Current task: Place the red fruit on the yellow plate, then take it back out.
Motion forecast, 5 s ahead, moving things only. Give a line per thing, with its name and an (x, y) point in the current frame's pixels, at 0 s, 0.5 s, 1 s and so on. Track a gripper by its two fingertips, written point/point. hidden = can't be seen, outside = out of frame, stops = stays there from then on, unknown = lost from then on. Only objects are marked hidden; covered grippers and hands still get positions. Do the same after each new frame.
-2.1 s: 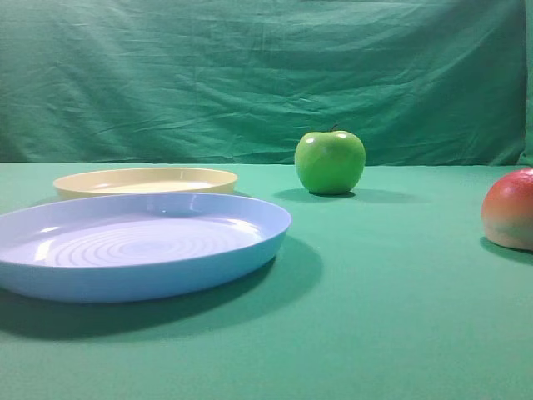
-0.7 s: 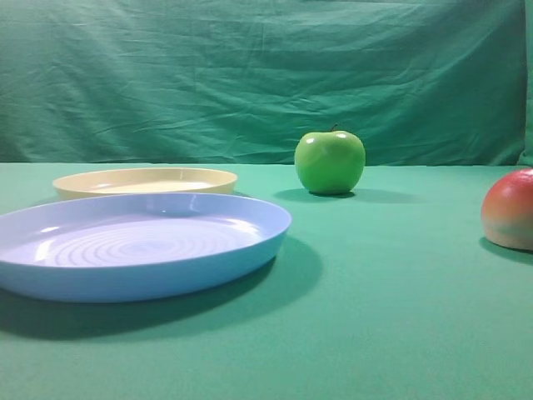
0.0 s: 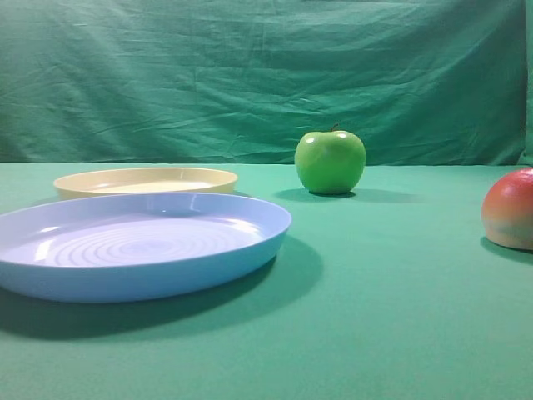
red fruit: (520, 209) (520, 209) (520, 209) (520, 209) (520, 209) (521, 208) (467, 138) (325, 60) (187, 87) (155, 169) (149, 170)
black robot gripper: outside outside outside outside (499, 168)/(531, 160) (502, 232)/(531, 218) (455, 168)/(480, 153) (307, 83)/(344, 69) (172, 107)/(207, 93) (135, 189)/(178, 174) (131, 160)/(203, 148)

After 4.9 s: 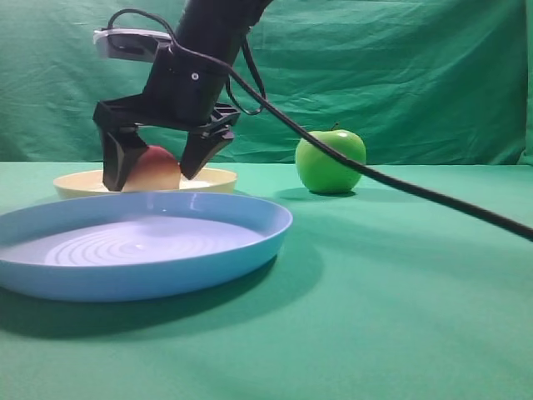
black robot gripper: (112, 190)/(188, 177) (192, 66)/(248, 54) outside outside outside outside outside outside outside outside outside

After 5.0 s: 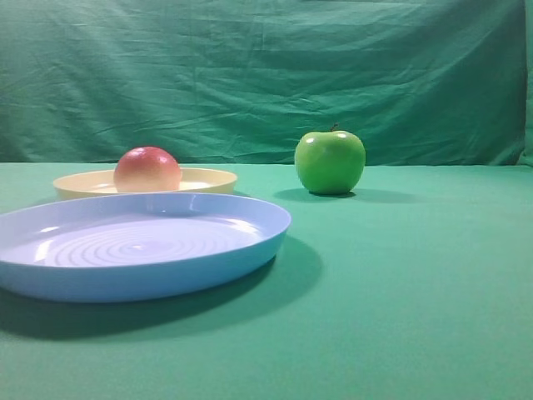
red fruit: (147, 171) (147, 171) (147, 171) (147, 171) (147, 171) (147, 171) (147, 171) (147, 171) (147, 171) (153, 171) (159, 171)
black robot gripper: outside outside outside outside outside outside outside (220, 61)/(231, 62) (149, 111)/(188, 114) (136, 146)/(183, 143) (134, 179)/(184, 168)

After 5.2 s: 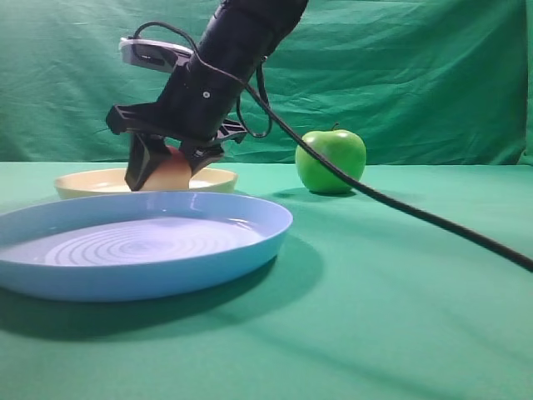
red fruit: (161, 171) (165, 161) hidden hidden hidden (531, 159) (530, 206) (530, 215) stops
black robot gripper: (133, 189)/(185, 176) (145, 182)/(182, 167) outside outside outside (529, 179)/(531, 169) (500, 188)/(531, 182) (455, 112)/(531, 119) outside outside outside

